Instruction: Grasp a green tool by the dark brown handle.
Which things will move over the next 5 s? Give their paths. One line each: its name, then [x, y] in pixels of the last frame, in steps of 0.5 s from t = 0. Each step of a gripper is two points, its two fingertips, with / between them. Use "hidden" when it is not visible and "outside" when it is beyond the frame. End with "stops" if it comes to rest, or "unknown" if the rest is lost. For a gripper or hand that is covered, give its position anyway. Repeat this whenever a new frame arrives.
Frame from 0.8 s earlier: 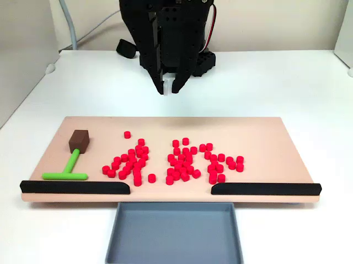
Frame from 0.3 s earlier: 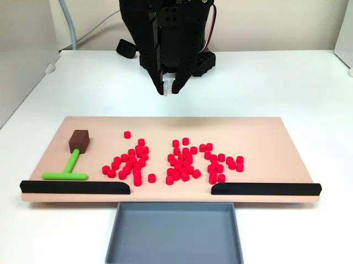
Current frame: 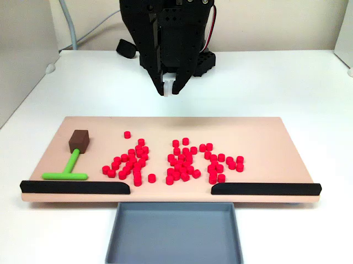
gripper: [167, 95]/[169, 95] [167, 98]/[169, 98] [169, 99]/[171, 99] [130, 104]/[130, 104] [92, 111]/[93, 111] [73, 121]/[73, 121] [64, 130]/[93, 132] [61, 143]/[89, 144] [68, 145]/[93, 145] [72, 148]/[95, 148] [71, 148]/[92, 148]

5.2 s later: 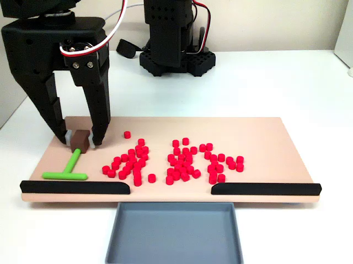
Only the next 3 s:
green tool with brown handle: [73, 156] [70, 156] [85, 138] [143, 110] [172, 98] [174, 99] [170, 101]
gripper: [71, 148]/[89, 148] [72, 146]/[83, 146] [87, 129]/[97, 129] [142, 87]/[152, 88] [169, 88]/[179, 88] [164, 90]/[175, 90] [163, 90]/[173, 90]

